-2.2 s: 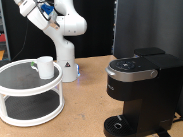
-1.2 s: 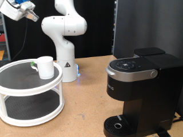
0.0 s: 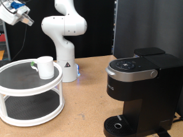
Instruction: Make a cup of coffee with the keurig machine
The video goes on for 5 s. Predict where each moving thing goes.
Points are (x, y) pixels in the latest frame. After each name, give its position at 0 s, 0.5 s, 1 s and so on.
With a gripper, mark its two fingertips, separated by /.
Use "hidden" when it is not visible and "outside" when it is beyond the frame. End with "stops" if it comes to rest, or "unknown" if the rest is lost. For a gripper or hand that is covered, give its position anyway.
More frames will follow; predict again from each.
white mug with green-marked handle: (45, 68) (45, 68) (45, 68) (45, 68) (45, 68) (45, 68) (45, 68) (45, 68) (45, 67) (44, 63) (43, 55)
white robot gripper: (31, 25)/(33, 23) (31, 36)/(33, 33) (30, 46)/(33, 43) (29, 55)/(34, 52) (27, 59)/(37, 54) (29, 67)/(39, 60) (30, 68)/(39, 61) (33, 68)/(38, 63) (34, 67)/(37, 64) (34, 63)/(36, 60) (34, 55)/(36, 52)

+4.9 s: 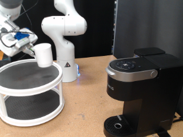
white mug with green-marked handle: (43, 55) (46, 55) (61, 61) (75, 63) (81, 67) (83, 75) (85, 83) (86, 90) (86, 95) (91, 99) (99, 103)
white robot gripper: (33, 55)/(35, 52) (36, 55)/(38, 52) (50, 60)/(53, 57) (64, 61)/(67, 58) (70, 64)/(73, 62) (73, 72)/(75, 70) (75, 80)/(77, 77) (76, 87)/(78, 84) (77, 92)/(79, 89) (82, 96)/(84, 92) (90, 100)/(92, 97)

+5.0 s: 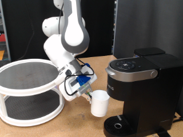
white mug with green-marked handle: (99, 103) (107, 106) (114, 109) (117, 113) (117, 117) (117, 118) stops
white robot gripper: (90, 100)/(92, 97) (97, 102)/(100, 99) (104, 106)/(107, 102) (108, 109)/(110, 106) (107, 112)/(111, 107) (102, 111)/(108, 104) (96, 107)/(103, 98) (89, 104)/(98, 92) (91, 93)/(100, 80) (93, 84)/(101, 71) (99, 70)/(106, 57)

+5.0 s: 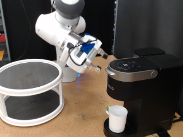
white robot gripper: (99, 70)/(106, 57) (101, 50)/(108, 38) (102, 45)/(107, 36) (105, 44)/(105, 35) (107, 44)/(101, 36) (109, 45)/(100, 37) (120, 38)/(111, 33) (134, 29)/(122, 26) (141, 31)/(127, 25) (140, 41)/(126, 33) (137, 49)/(123, 41)

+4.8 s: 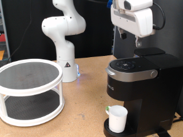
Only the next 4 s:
white robot gripper: (138, 47)/(124, 39) (135, 53)/(122, 46) (130, 55)/(124, 52) (127, 58)/(124, 56) (125, 61)/(123, 60) (125, 65)/(122, 63) (125, 66)/(122, 64) stops

